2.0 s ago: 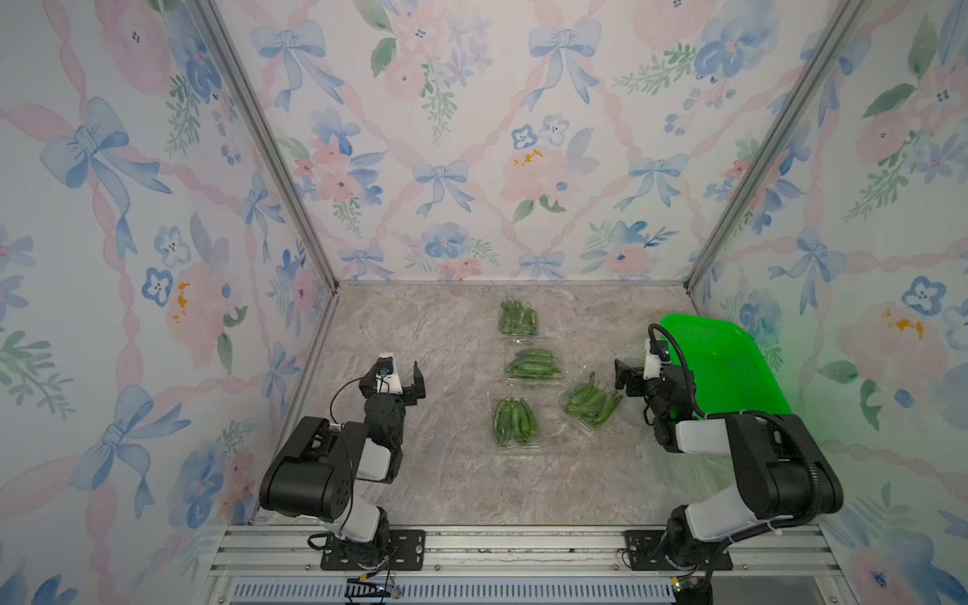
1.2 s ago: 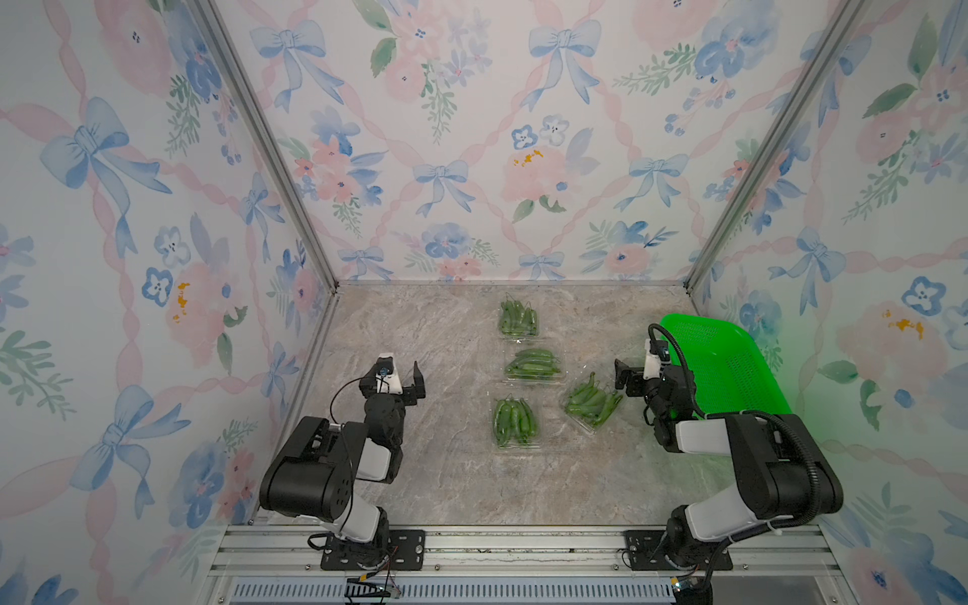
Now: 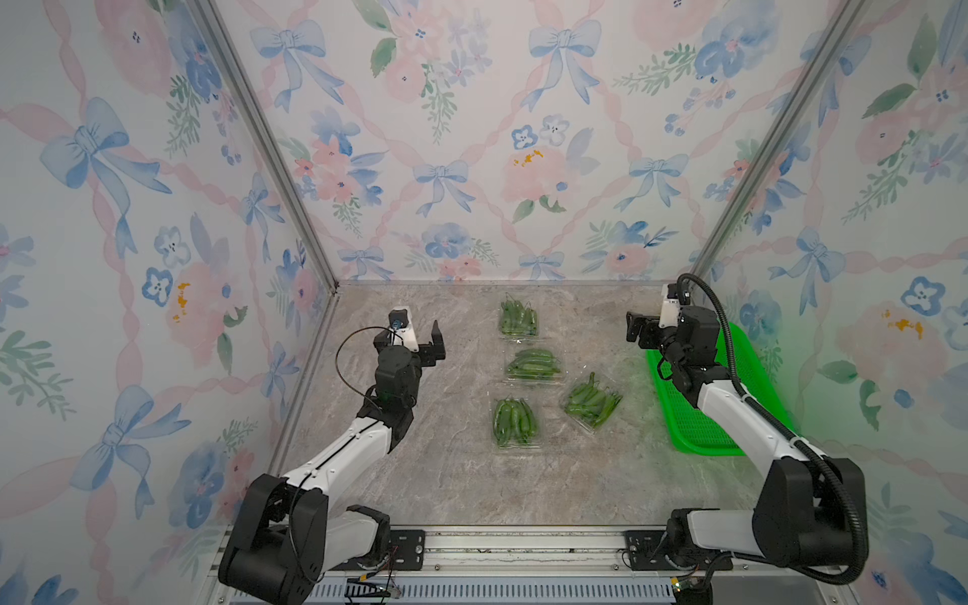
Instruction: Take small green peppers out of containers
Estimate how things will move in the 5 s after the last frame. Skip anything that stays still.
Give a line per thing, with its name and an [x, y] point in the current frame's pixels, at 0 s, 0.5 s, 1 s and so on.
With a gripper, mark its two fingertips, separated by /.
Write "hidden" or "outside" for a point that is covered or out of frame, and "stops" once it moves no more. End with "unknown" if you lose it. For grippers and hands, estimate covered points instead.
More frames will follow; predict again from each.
green plastic basket: [718, 381] [718, 381] [714, 381] [711, 382] [708, 382] [707, 381] [702, 378] [672, 348] [620, 310] stops
robot's left gripper: [398, 324]/[437, 323] [440, 313]/[479, 316] [472, 338]/[508, 343] [468, 346]/[503, 349] [457, 346]/[492, 347] [455, 353]/[489, 354] [446, 356]/[479, 354] [447, 353]/[480, 352] [470, 345]/[502, 343] [530, 351]/[564, 355] [554, 357]/[588, 362]
robot's right gripper: [628, 315]/[665, 316] [629, 332]/[666, 337] [629, 366]/[666, 373] [629, 368]/[662, 374] [638, 363]/[661, 365] [643, 368]/[654, 368] [642, 359]/[647, 359] [617, 325]/[622, 325] [568, 287]/[573, 287] stops

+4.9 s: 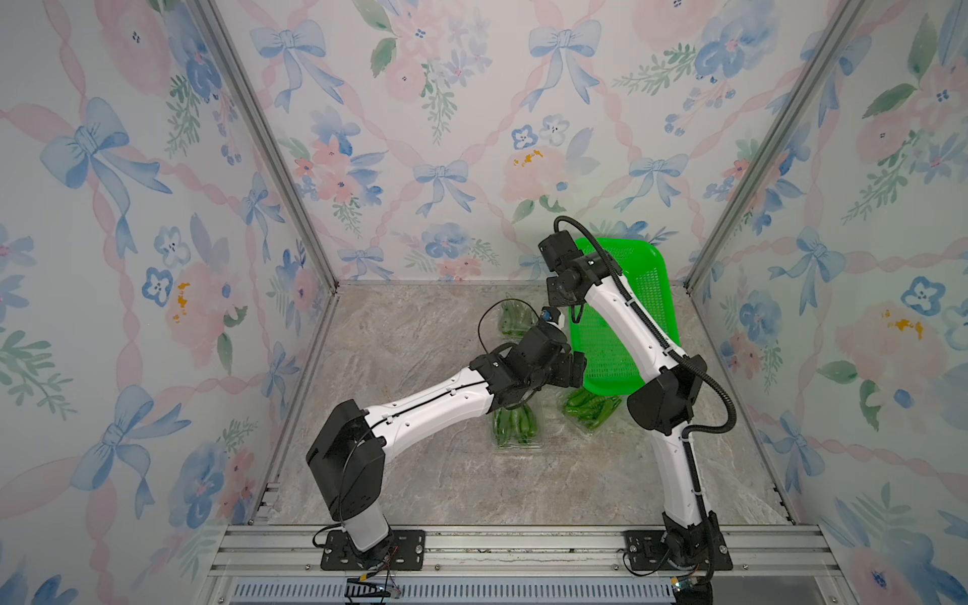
green plastic basket: [622, 315] [618, 314] [614, 314] [613, 314] [616, 312] [617, 316] [617, 321] [616, 329] stops
clear container of green peppers: [593, 402] [590, 408] [587, 415] [587, 419] [587, 420] [587, 422] [585, 428] [583, 438] stops
robot's left gripper: [551, 357]/[586, 363] [554, 357]/[583, 360] [562, 355]/[582, 356] [570, 354]/[581, 355] stops
robot's right gripper: [567, 294]/[572, 294] [565, 292]/[570, 291] [562, 288]/[566, 288] [560, 289]/[564, 289] [564, 285]/[568, 285] [557, 286]/[578, 286] [560, 286]/[595, 287] [611, 298]/[644, 307] [657, 322]/[687, 337] [652, 354]/[672, 367] [641, 358]/[658, 369]

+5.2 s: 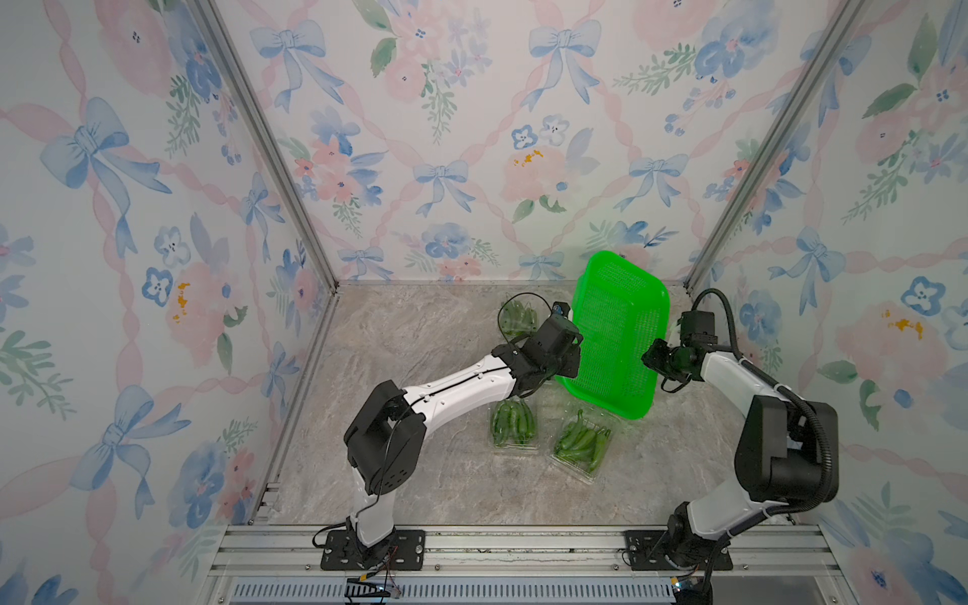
green plastic basket: [616, 334] [613, 319] [554, 300] [470, 303] [433, 326] [395, 349] [387, 354] stops
robot's left gripper: [570, 352]/[574, 353] [563, 337]/[567, 337] [511, 324]/[515, 324] [411, 345]/[415, 344] [368, 372]/[373, 370] [343, 386]/[353, 379] [327, 376]/[348, 360] [367, 342]/[392, 333] [467, 363]/[492, 364] [510, 408]/[534, 413] [528, 429]/[551, 436]
robot's right gripper: [642, 358]/[653, 364] [647, 342]/[652, 344] [608, 316]/[613, 318] [505, 306]/[509, 307] [456, 324]/[460, 324] [435, 342]/[440, 343] [421, 366]/[443, 362] [462, 344]/[487, 338] [530, 375]/[557, 370] [557, 401]/[586, 401] [600, 421]/[630, 429]

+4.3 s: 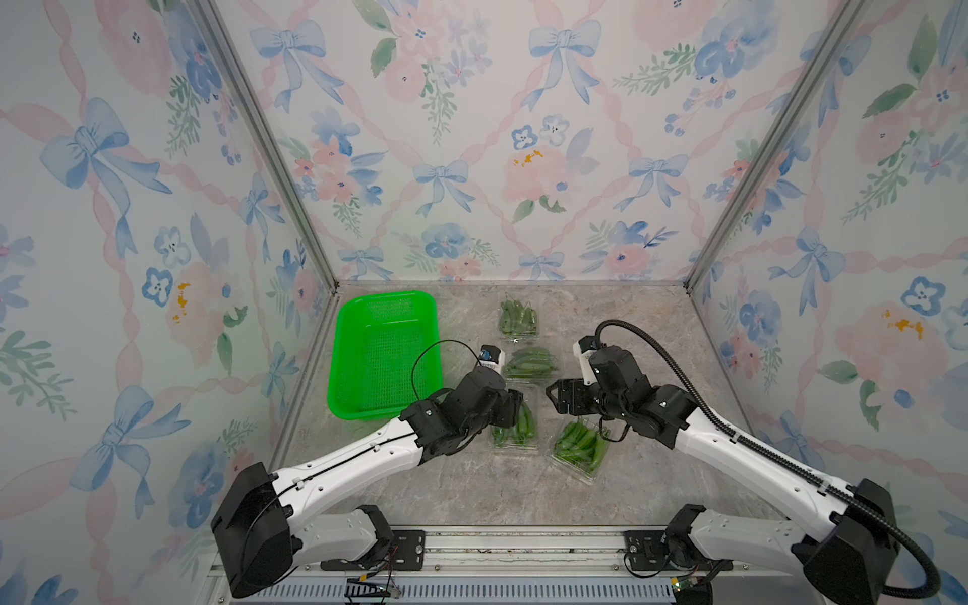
clear container of green peppers: [581, 445] [581, 445] [581, 446] [581, 446] [581, 446] [583, 443] [593, 434] [609, 423] stops
robot's left gripper: [498, 393]/[522, 397] [520, 425]/[543, 432] [545, 430]/[568, 438] [559, 423]/[582, 432] [554, 412]/[576, 419] [564, 415]/[584, 421] [573, 410]/[593, 414] [578, 417]/[598, 421] [571, 406]/[591, 411] [592, 374]/[612, 379] [590, 376]/[610, 381]
robot's right gripper: [548, 391]/[576, 389] [585, 408]/[615, 413] [605, 432]/[633, 443] [602, 441]/[628, 455] [601, 436]/[623, 452] [599, 426]/[614, 439] [599, 385]/[613, 397] [596, 360]/[621, 374] [622, 387]/[648, 404] [630, 433]/[651, 455] [623, 442]/[641, 465]

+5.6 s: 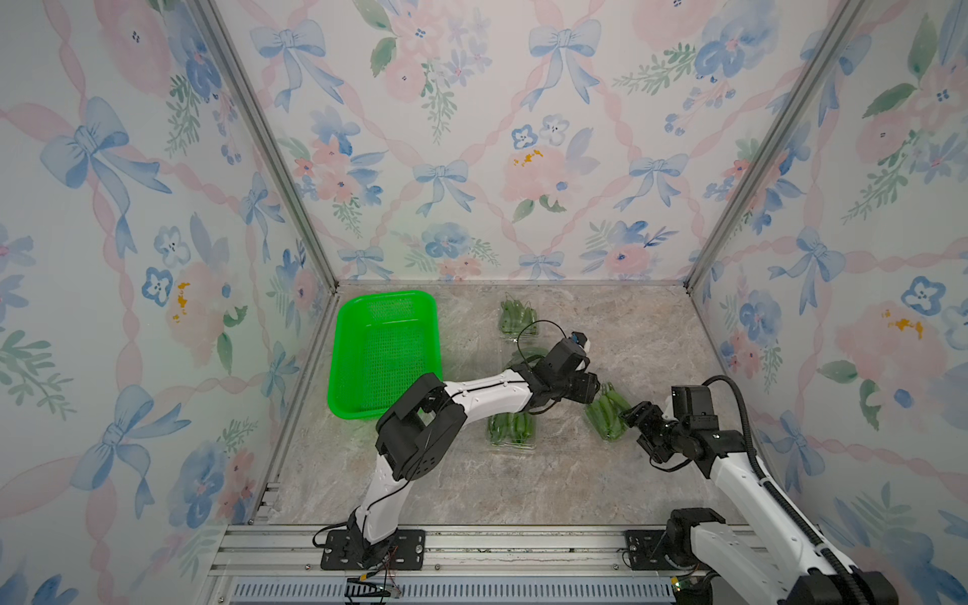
robot's left gripper: [580, 382]/[600, 387] [554, 366]/[575, 368] [570, 407]/[590, 409] [570, 417]/[588, 417] [564, 416]/[579, 415] [569, 413]/[584, 411] stops
robot's right gripper: [621, 416]/[638, 439] [622, 413]/[643, 438] [634, 414]/[659, 438] [627, 383]/[655, 400] [618, 370]/[643, 384] [614, 369]/[638, 383] [612, 367]/[636, 381] [609, 370]/[631, 385] stops

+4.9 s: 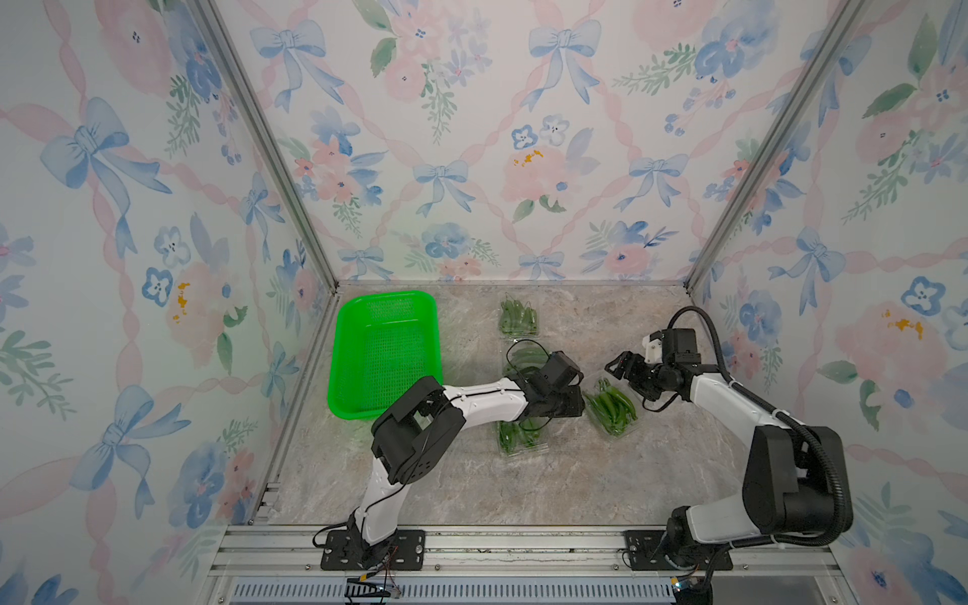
robot's right gripper: [606, 368]/[627, 383] [604, 367]/[624, 381] [602, 365]/[622, 379] [600, 363]/[620, 377] [600, 363]/[620, 377] [600, 364]/[620, 378] [597, 377]/[622, 384] [602, 393]/[629, 395] [585, 418]/[614, 418] stops

